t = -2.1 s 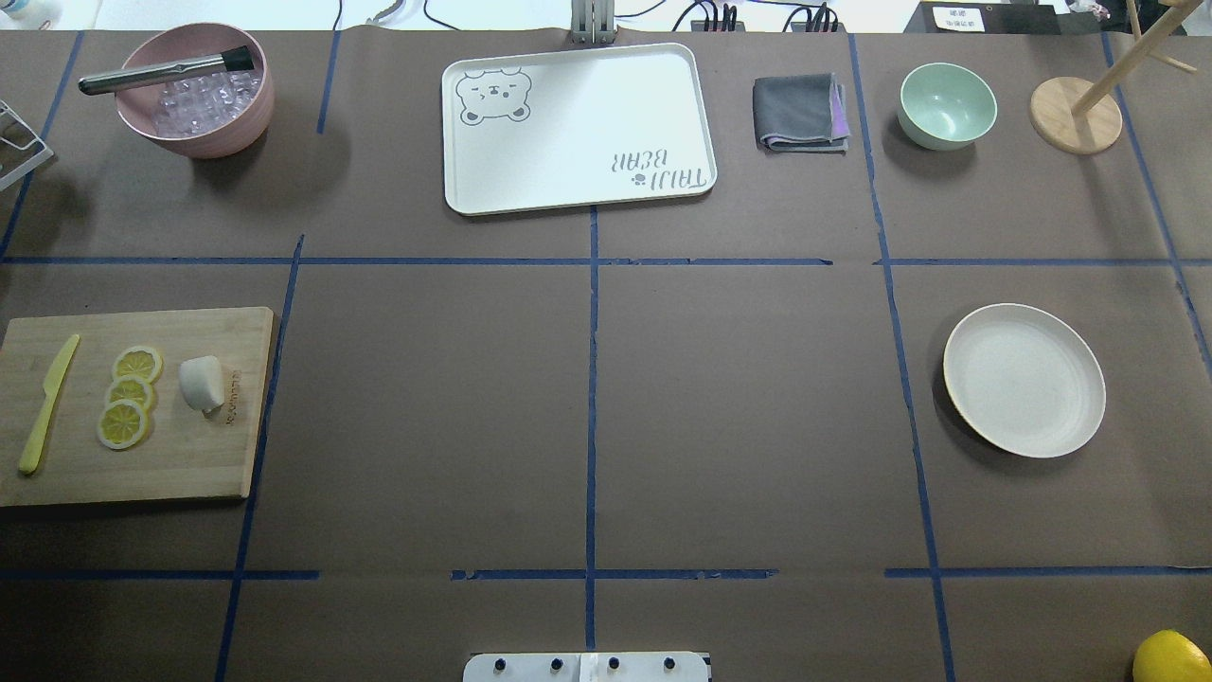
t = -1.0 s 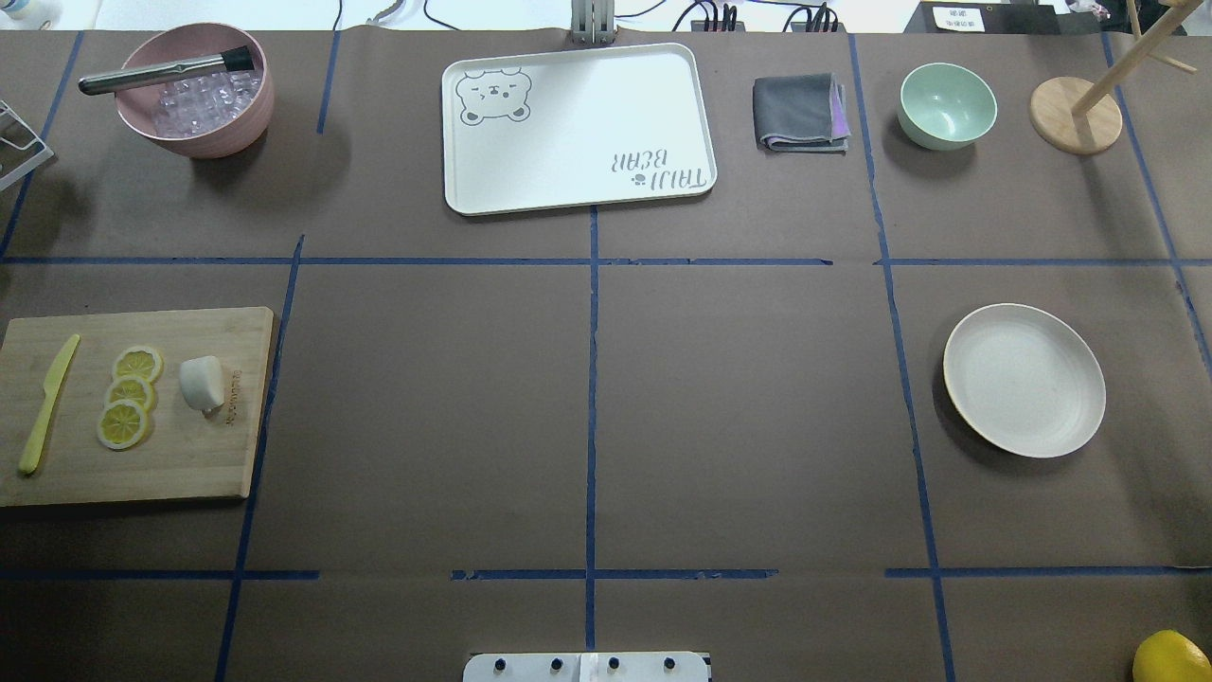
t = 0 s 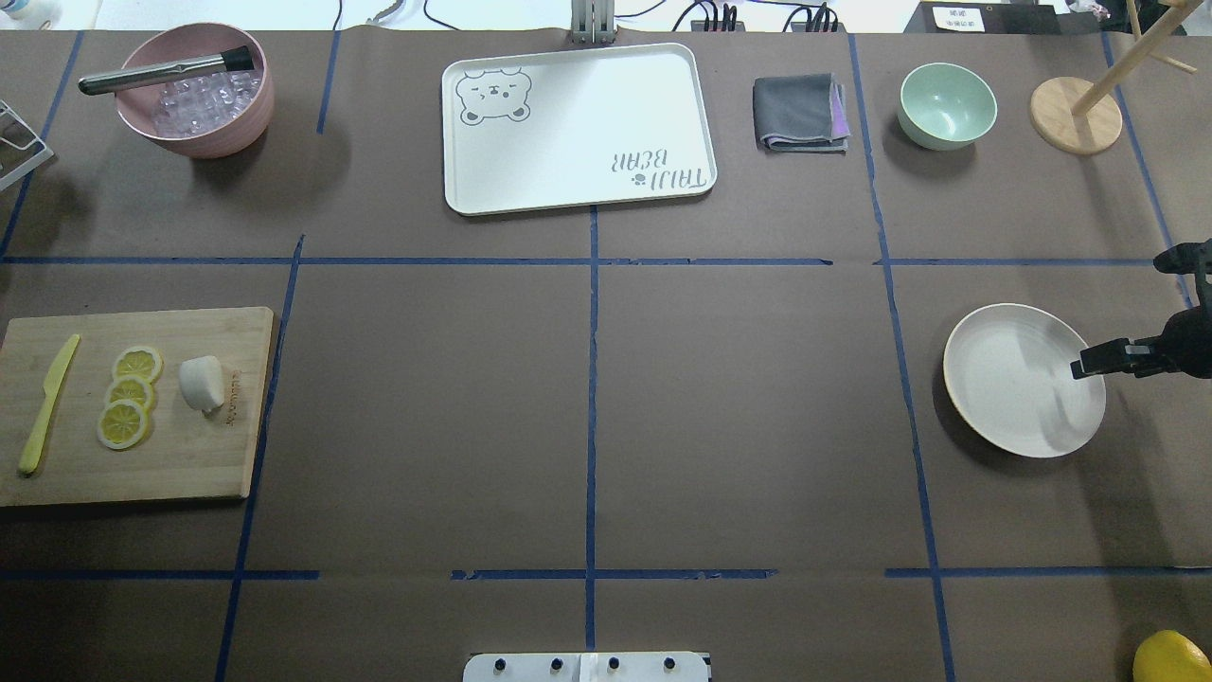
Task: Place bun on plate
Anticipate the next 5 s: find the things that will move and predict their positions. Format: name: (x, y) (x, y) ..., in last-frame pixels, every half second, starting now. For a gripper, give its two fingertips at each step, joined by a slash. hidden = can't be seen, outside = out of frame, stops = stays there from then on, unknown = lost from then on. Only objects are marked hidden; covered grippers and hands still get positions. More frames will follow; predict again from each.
round white plate: (1025, 381) (1001, 368) (978, 355) (890, 329) (730, 317) (625, 353) (593, 374) stops
robot's right gripper: (1073, 370)/(1130, 369) (1074, 376)/(1113, 375) (1074, 365)/(1077, 365) (969, 304)/(971, 303) (795, 298)/(797, 298) (683, 346)/(686, 346) (663, 366)/(668, 366) (675, 327)/(733, 332) (825, 220)/(898, 213) (1084, 181)/(1153, 155) outside

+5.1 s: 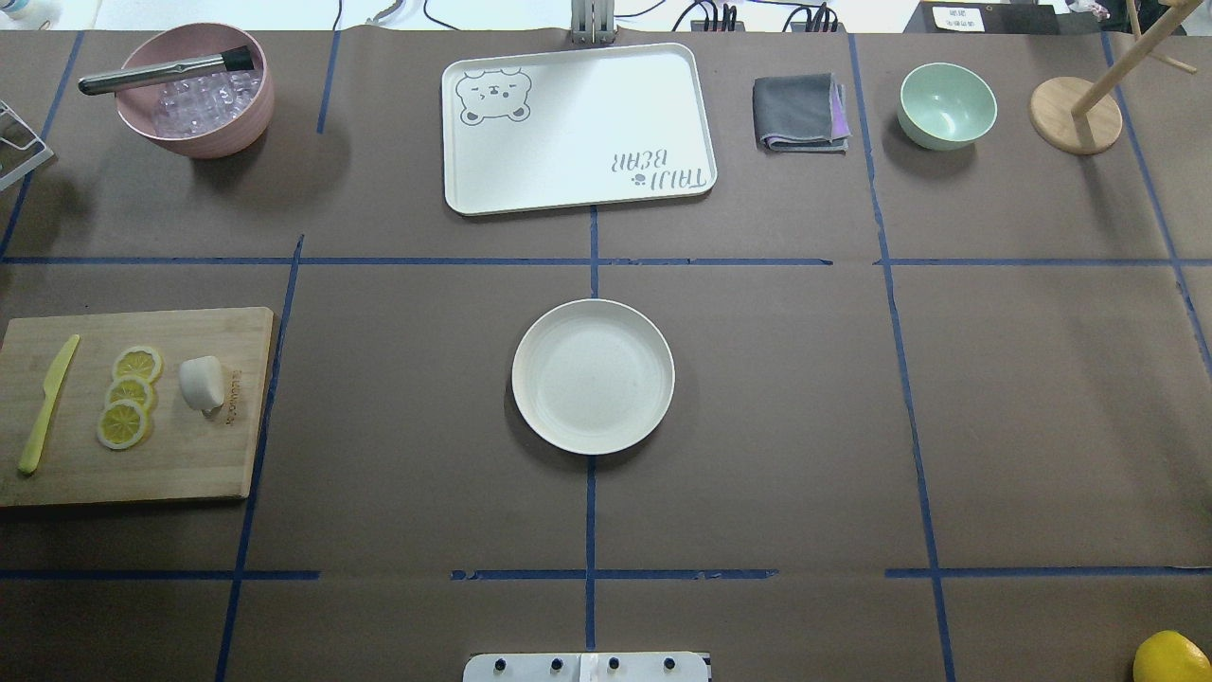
white bun: (201, 383) (201, 383) (201, 383) (201, 383) (201, 383) (201, 383) (207, 383) (273, 357) (418, 340) (550, 358) (591, 377)
robot's left gripper: outside outside outside/(50, 274) (107, 337)/(184, 337) (165, 379)/(238, 372) (169, 387)/(236, 381) (204, 387)/(222, 385) (270, 356)/(281, 356) (407, 343)/(425, 342) (553, 358)/(570, 355) (584, 385)/(605, 382)

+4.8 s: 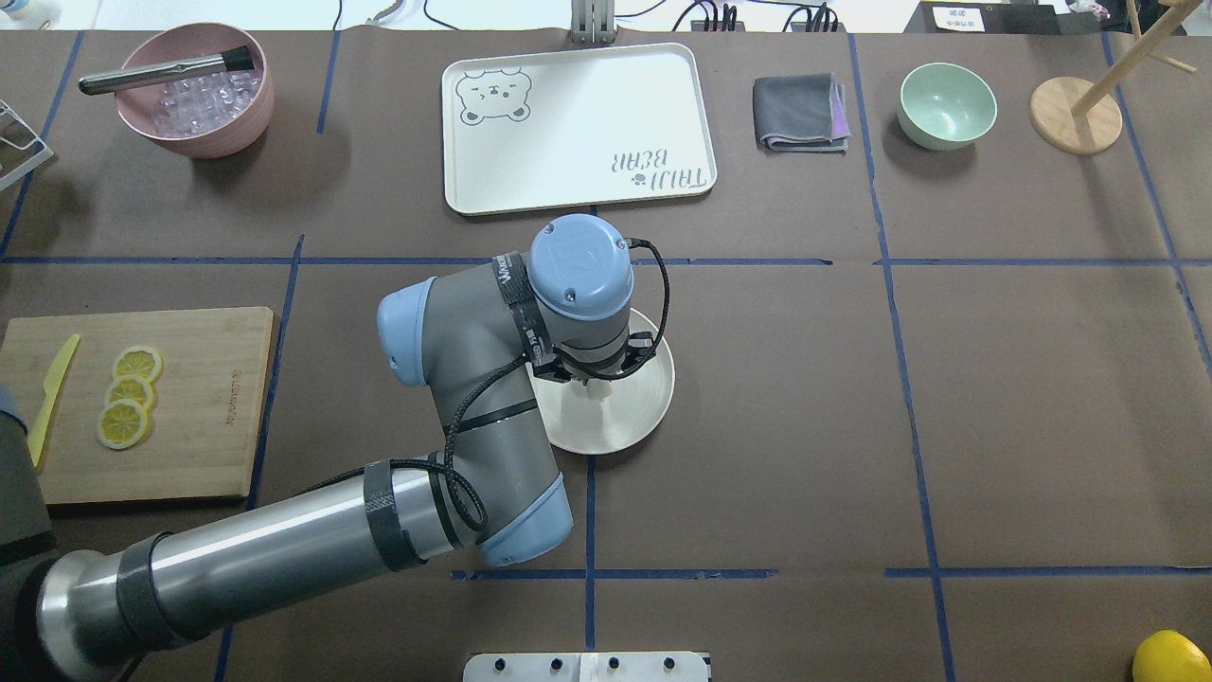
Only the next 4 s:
robot's left gripper: (582, 376)/(602, 372) (569, 386)/(619, 379) (533, 349)/(603, 344) (378, 294)/(449, 302) (147, 239)/(211, 262) outside outside outside outside

